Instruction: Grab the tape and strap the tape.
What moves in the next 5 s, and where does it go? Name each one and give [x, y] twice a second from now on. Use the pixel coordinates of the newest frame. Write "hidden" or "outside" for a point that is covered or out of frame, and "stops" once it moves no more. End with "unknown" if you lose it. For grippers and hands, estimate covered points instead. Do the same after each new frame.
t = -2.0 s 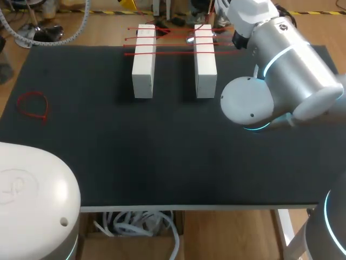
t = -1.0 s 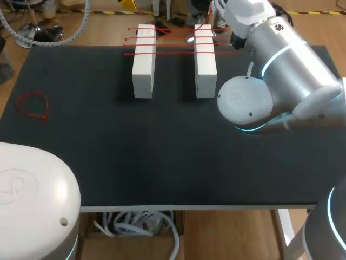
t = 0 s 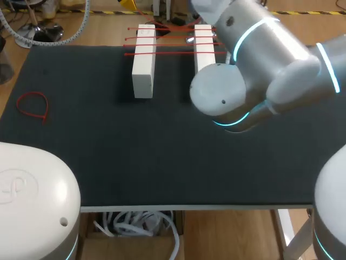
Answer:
red zip tie: [171, 18] [167, 18] [162, 16] [159, 15] [160, 14] [162, 13] [162, 12] [162, 12] [162, 12] [159, 12] [157, 12]

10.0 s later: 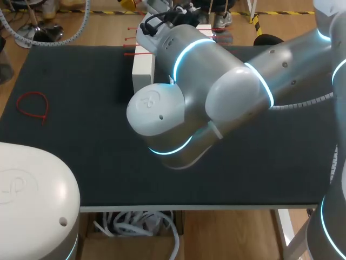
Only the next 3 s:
red zip tie: [155, 12] [155, 12] [156, 13] [157, 14] [157, 14] [156, 15] [134, 30]
robot's left gripper: [132, 4] [132, 4] [132, 4] [132, 4] [132, 4] [130, 6] [101, 28]

